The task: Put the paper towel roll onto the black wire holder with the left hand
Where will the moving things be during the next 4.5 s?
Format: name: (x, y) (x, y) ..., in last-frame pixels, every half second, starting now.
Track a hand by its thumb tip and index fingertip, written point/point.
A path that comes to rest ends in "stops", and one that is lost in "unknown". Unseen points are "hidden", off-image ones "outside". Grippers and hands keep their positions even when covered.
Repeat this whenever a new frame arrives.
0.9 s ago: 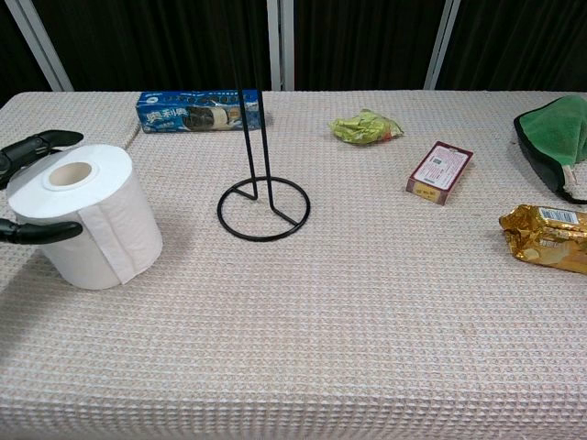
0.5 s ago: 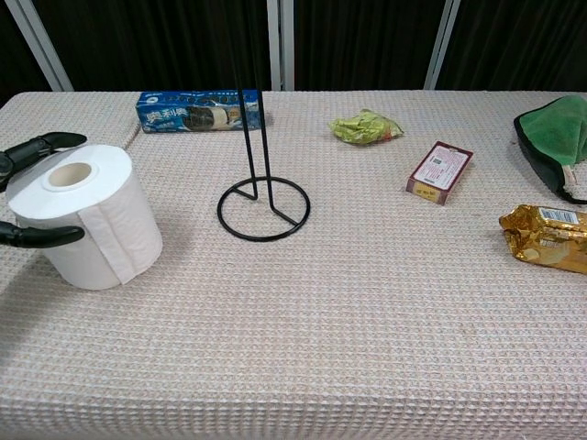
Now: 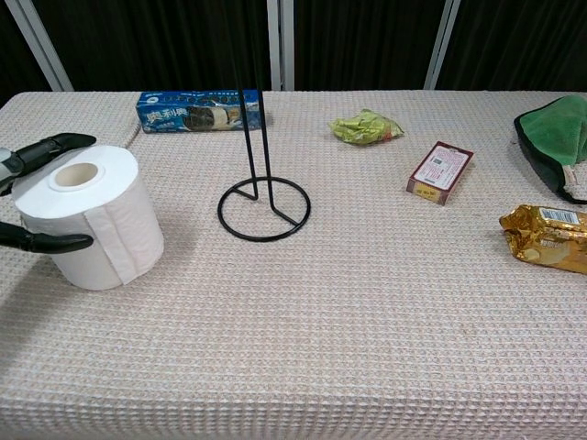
white paper towel roll: (91, 217) (80, 192) hidden hidden hidden (223, 10) (237, 68) (263, 170) stops
left robot hand: (93, 241)/(95, 139) (79, 213)/(85, 122) outside outside outside outside (224, 27)/(204, 2) (196, 57)/(172, 14) (107, 82)/(73, 27) outside

